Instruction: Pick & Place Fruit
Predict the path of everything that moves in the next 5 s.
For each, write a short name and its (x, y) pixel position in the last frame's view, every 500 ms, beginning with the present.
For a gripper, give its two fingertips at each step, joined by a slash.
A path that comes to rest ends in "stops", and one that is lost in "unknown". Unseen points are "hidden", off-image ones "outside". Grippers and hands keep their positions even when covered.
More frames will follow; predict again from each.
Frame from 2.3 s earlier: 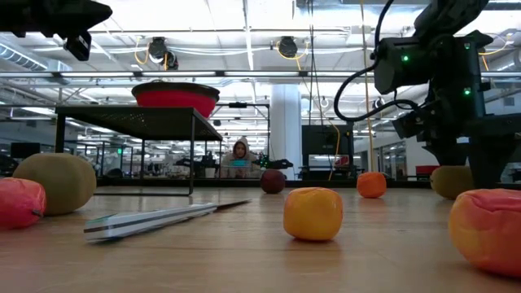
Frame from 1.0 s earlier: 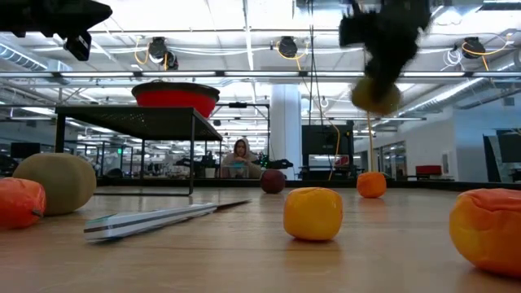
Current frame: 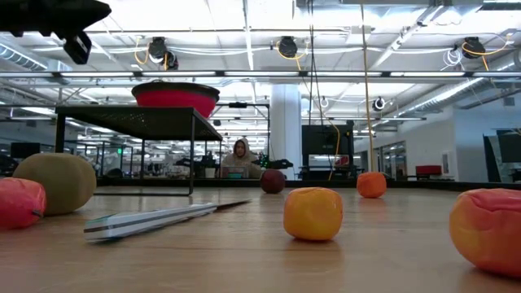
robot's left gripper: (109, 9)/(108, 7) outside outside outside outside outside outside outside outside outside outside
robot's right gripper: outside outside outside outside outside outside outside outside outside outside/(271, 21) (285, 37)/(286, 43)

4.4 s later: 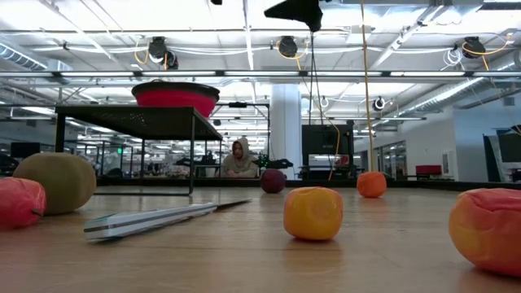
brown kiwi: hidden hidden hidden hidden hidden hidden hidden hidden (216, 36) (207, 47) (199, 66)
robot's left gripper: outside outside outside outside outside outside outside outside (216, 38)/(223, 24) (207, 44)/(215, 37) (206, 69)/(213, 65)
robot's right gripper: outside/(266, 13) (283, 32)/(285, 42) (301, 62)/(301, 62) (341, 95)/(341, 95) (352, 100)/(352, 100) (372, 74)/(372, 74) (389, 64)/(389, 64) (393, 71)/(393, 71) stops

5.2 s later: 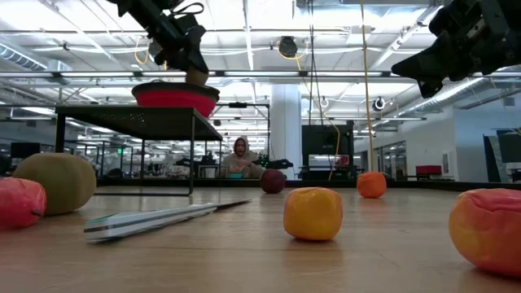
robot's left gripper: (200, 75)/(208, 72) (200, 86)/(204, 86) (203, 94)/(207, 92) (202, 104)/(208, 101) (203, 104)/(209, 101) (201, 105)/(210, 101) (192, 85)/(202, 81) (190, 33)/(197, 24) outside outside outside

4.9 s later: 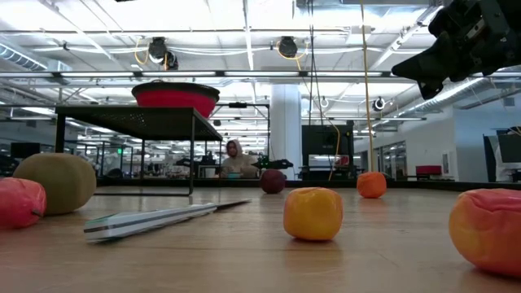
robot's left gripper: outside outside outside (150, 23)/(152, 22) (139, 52)/(141, 51) (104, 76)/(132, 68) (30, 107)/(113, 102) (19, 142)/(119, 131) (13, 171)/(118, 160) (4, 207)/(110, 201) (19, 202)/(76, 202)
robot's right gripper: (393, 72)/(393, 72) (393, 73)/(393, 73) (392, 67)/(392, 67) (417, 40)/(417, 40) (420, 49)/(420, 49) stops

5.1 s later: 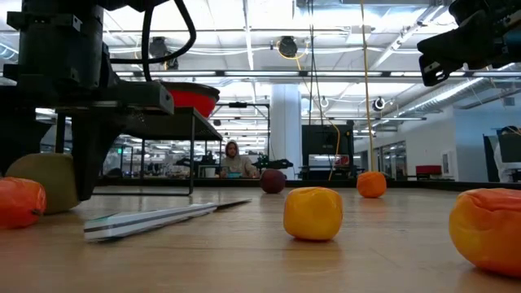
brown kiwi: (46, 184) (105, 110) (192, 20) hidden hidden hidden hidden hidden hidden hidden (191, 19)
robot's left gripper: (22, 201)/(73, 202) (64, 146)/(102, 141) (212, 24)/outside outside outside outside outside outside outside outside (193, 30)/(206, 15)

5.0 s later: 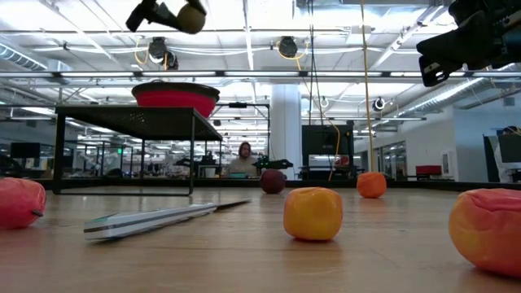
brown kiwi: (191, 19) (181, 48) (178, 85) hidden hidden hidden hidden hidden hidden hidden hidden
robot's left gripper: (193, 30)/(206, 15) (182, 57)/(194, 47) (179, 91)/(191, 84) (179, 96)/(190, 92) (180, 95)/(189, 94) (170, 101)/(179, 102) (173, 100)/(182, 101) (171, 96)/(183, 97) (167, 64)/(180, 60) (191, 18)/(194, 7) outside
robot's right gripper: (418, 47)/(418, 47) (408, 56)/(408, 56) (409, 61)/(409, 61) stops

